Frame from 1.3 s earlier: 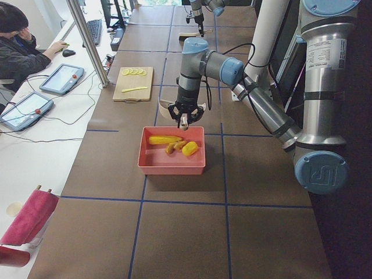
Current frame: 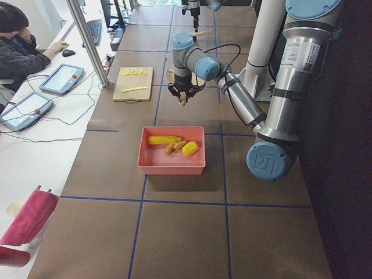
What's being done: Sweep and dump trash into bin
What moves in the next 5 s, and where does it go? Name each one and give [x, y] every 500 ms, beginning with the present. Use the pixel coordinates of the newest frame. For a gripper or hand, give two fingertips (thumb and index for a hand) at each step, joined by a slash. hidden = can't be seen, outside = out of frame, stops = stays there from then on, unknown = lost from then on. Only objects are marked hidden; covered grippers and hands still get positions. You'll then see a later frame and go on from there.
beige dustpan: [184, 83] [187, 87] [190, 91] [192, 95] [194, 98] stops
hand on the left: [20, 34]/[22, 28] [29, 31]/[31, 26] [38, 27]/[41, 24] [42, 34]/[45, 32] [41, 45]/[44, 43] [42, 45]/[45, 43] [43, 44]/[46, 42] outside outside outside outside
robot's left gripper: [180, 101]/[186, 102] [186, 100]/[191, 101] [188, 105]/[193, 105] [191, 110]/[197, 110] [192, 110]/[197, 110] [191, 109]/[196, 109] [185, 107]/[199, 107] [172, 104]/[187, 103] [155, 109]/[171, 105] [144, 146]/[158, 135] [146, 173]/[158, 157]
robot's right gripper: [199, 32]/[200, 27] [195, 27]/[196, 22] [192, 25]/[194, 20] [190, 23]/[192, 18] [190, 23]/[192, 18] [190, 23]/[192, 18] [189, 22]/[191, 17] [186, 19]/[188, 14] [183, 17]/[186, 12] [182, 15]/[185, 11] [180, 14]/[183, 10]

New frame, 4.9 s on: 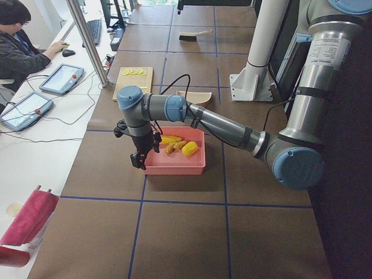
robot's left gripper: [145, 169]/[157, 153] [147, 185]/[158, 167] [148, 191]/[156, 172] [153, 191]/[157, 171] [165, 205]/[168, 184] [164, 210]/[167, 189] [162, 215]/[165, 193] [163, 215]/[166, 194] [163, 215]/[165, 193] [161, 214]/[164, 192] [160, 212]/[164, 191]
robot's right gripper: [181, 14]/[183, 10] [180, 11]/[182, 6] [187, 7]/[187, 3] [190, 7]/[190, 3] [190, 6]/[190, 3] [190, 6]/[190, 3] [190, 6]/[191, 3] [190, 7]/[191, 3] [190, 4]/outside stops

